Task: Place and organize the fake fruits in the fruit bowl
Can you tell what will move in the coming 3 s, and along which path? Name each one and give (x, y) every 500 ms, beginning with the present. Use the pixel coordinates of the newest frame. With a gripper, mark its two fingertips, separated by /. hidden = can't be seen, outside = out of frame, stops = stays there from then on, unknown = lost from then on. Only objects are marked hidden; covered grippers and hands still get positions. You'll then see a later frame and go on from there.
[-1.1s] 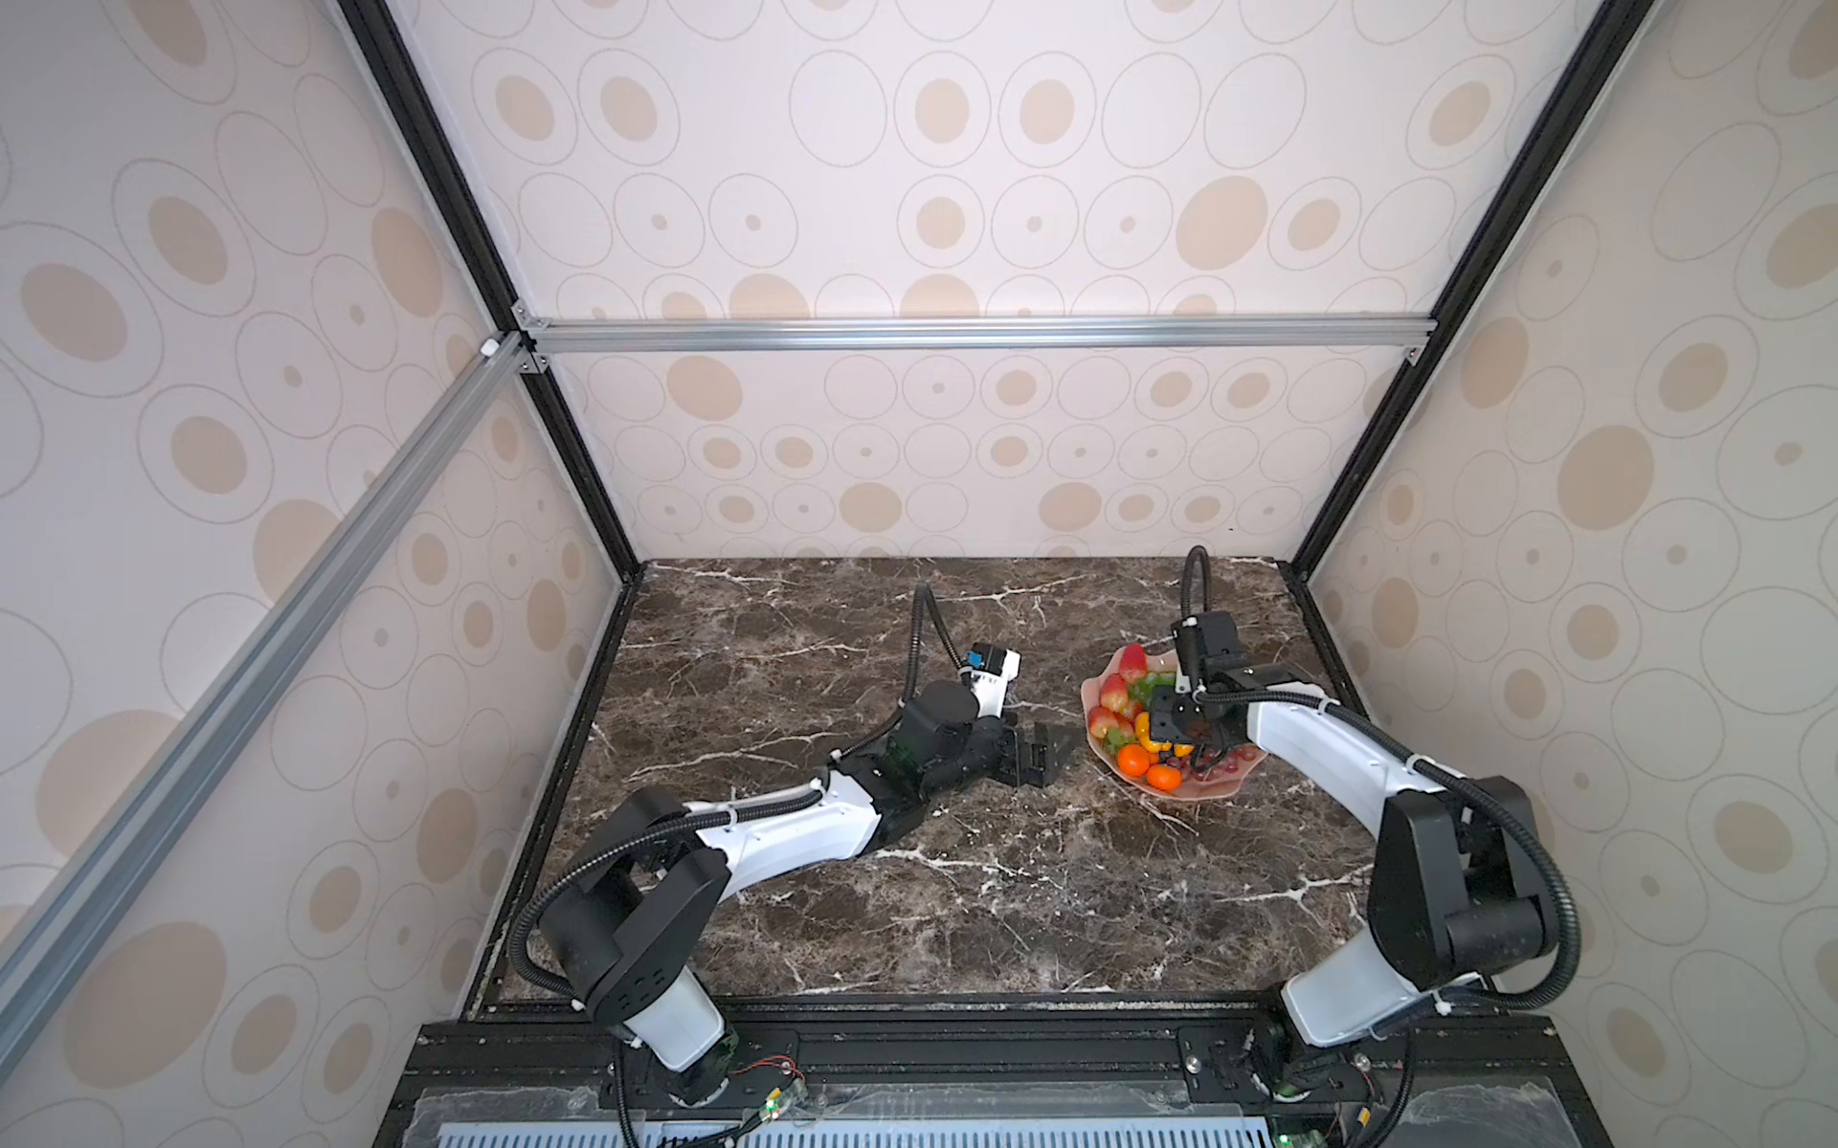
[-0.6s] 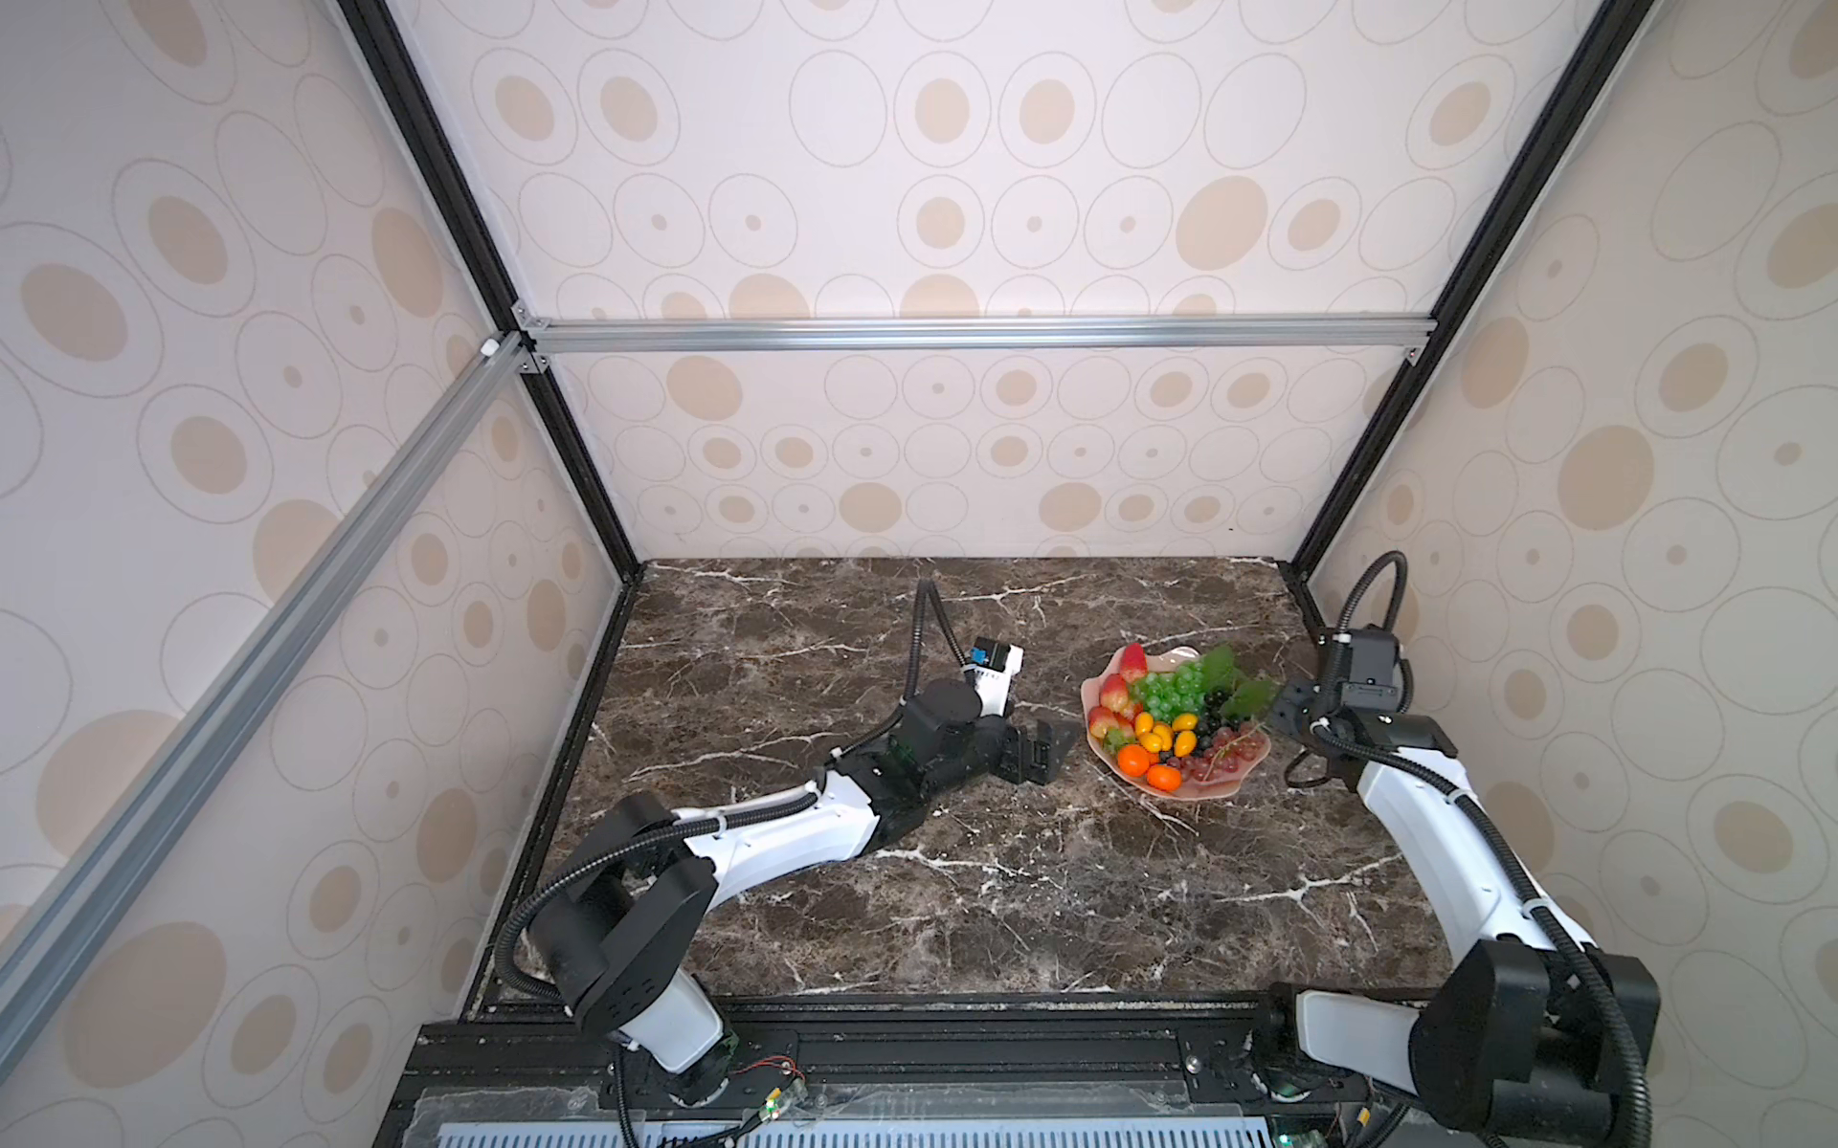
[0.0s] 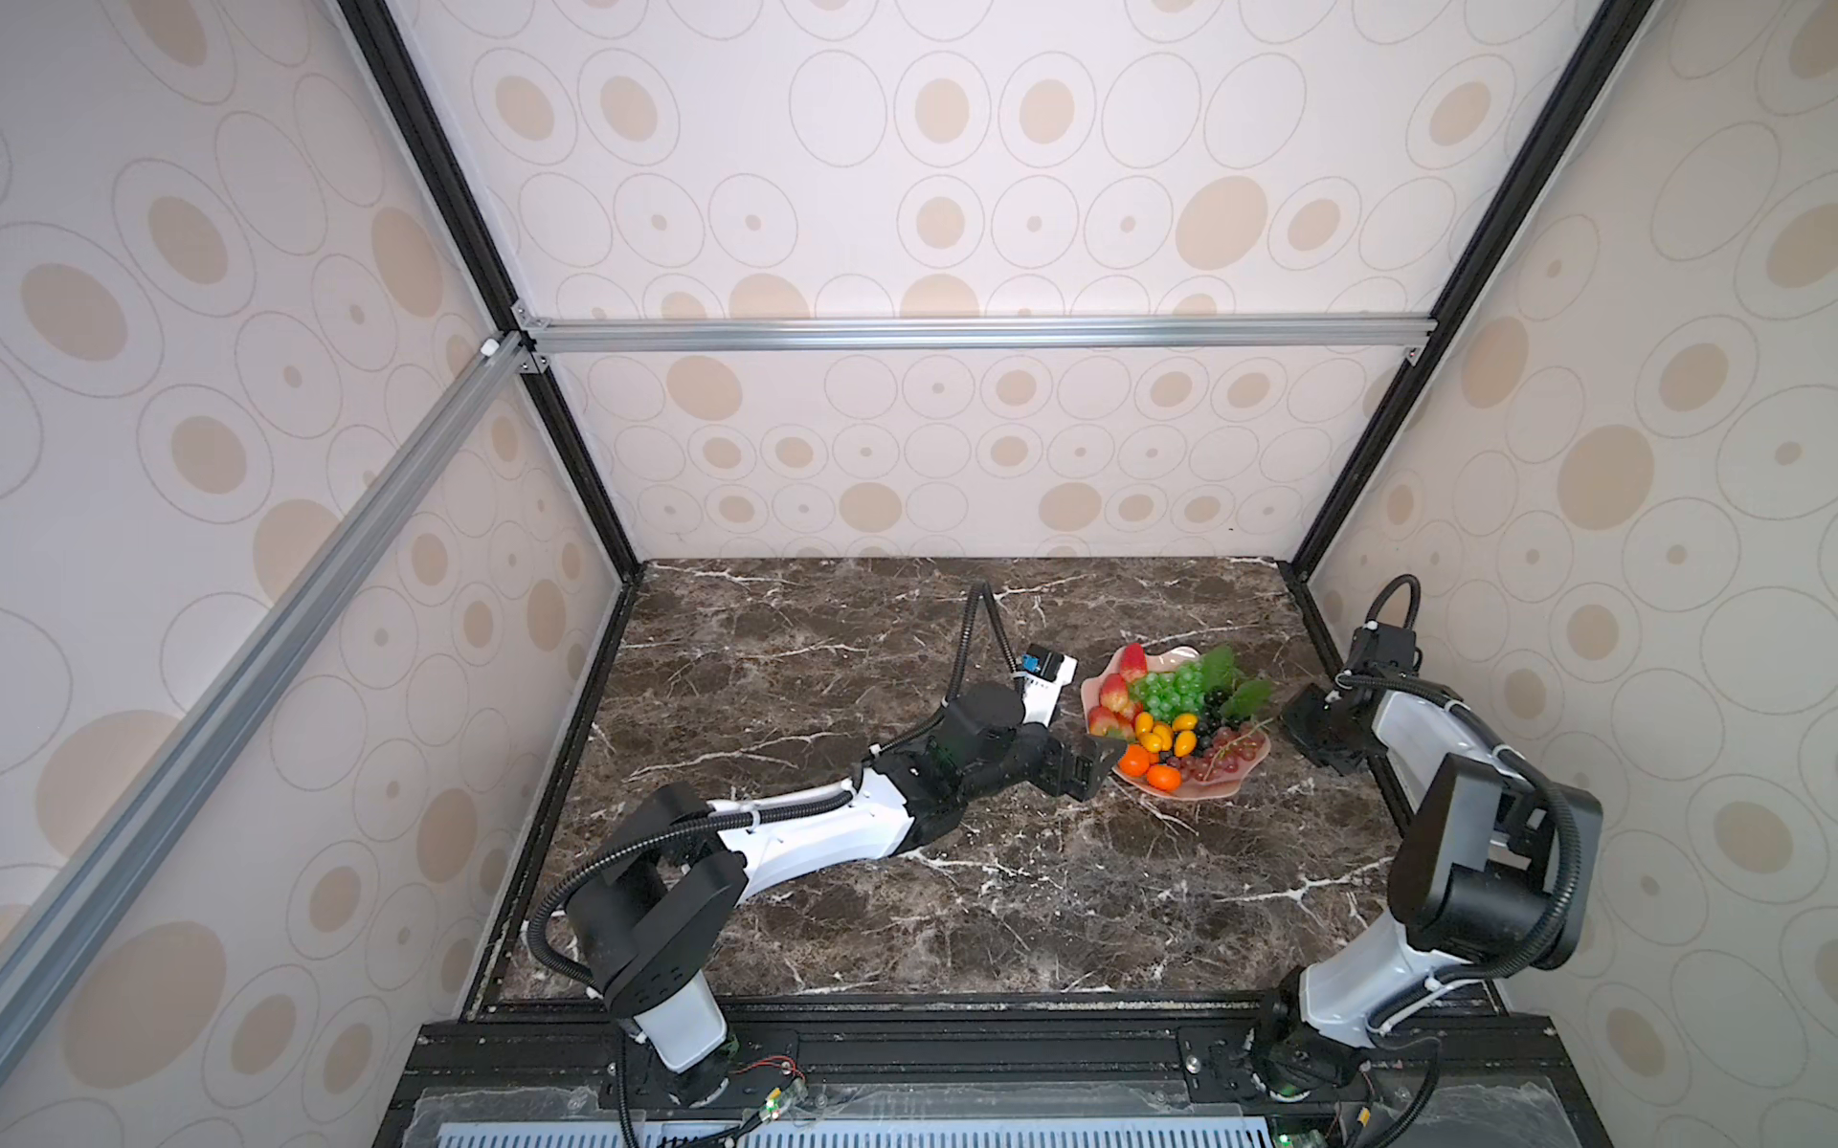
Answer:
pink bowl of fake fruits: (1175, 723) (1160, 720) (1074, 713) (1002, 709) stops
left gripper: (1103, 789)/(1123, 749) (1094, 789)/(1114, 743) (1018, 781)/(1036, 735) (916, 775)/(924, 728) (806, 787)/(800, 747) (785, 777)/(780, 739) (774, 775)/(771, 738)
right gripper: (1281, 738)/(1281, 709) (1249, 732)/(1252, 712) (1163, 721)/(1169, 704) (1113, 713)/(1119, 692) (1184, 725)/(1193, 688) (1174, 750)/(1182, 713) (1165, 764)/(1171, 727)

